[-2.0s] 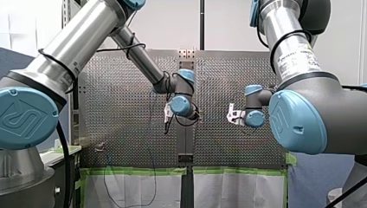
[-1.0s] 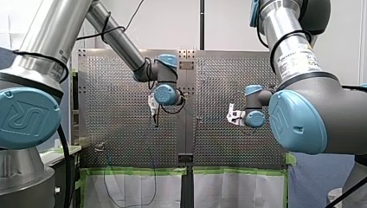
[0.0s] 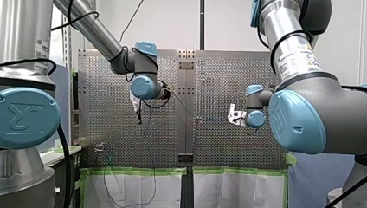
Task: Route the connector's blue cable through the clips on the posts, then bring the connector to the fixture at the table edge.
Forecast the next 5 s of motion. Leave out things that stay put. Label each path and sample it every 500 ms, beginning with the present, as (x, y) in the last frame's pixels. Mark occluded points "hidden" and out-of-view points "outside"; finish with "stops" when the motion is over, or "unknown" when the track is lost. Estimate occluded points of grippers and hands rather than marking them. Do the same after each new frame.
thin blue cable: (152, 144) (152, 143) (152, 142) (152, 137) (153, 130) (154, 126) stops
robot's left gripper: (166, 92) (162, 105) (157, 114) (157, 114) (156, 114) (155, 114) stops
robot's right gripper: (245, 119) (245, 119) (245, 109) (250, 91) (262, 78) (272, 83) (275, 85) (278, 83) (273, 87) stops

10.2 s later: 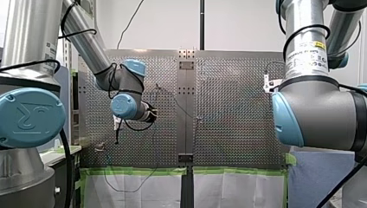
robot's left gripper: (153, 116) (153, 115) (153, 115) (153, 116) (153, 116) (153, 115) (151, 110) (148, 108) (148, 109) (146, 110) (141, 111)
robot's right gripper: (275, 87) (279, 87) (285, 90) (290, 91) (281, 86) (269, 87) (249, 89) (230, 95) (215, 104) (206, 109) (195, 112)

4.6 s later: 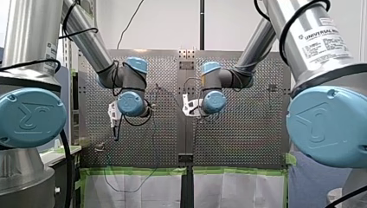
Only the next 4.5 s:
robot's right gripper: (203, 110) (196, 113) (199, 113) stops

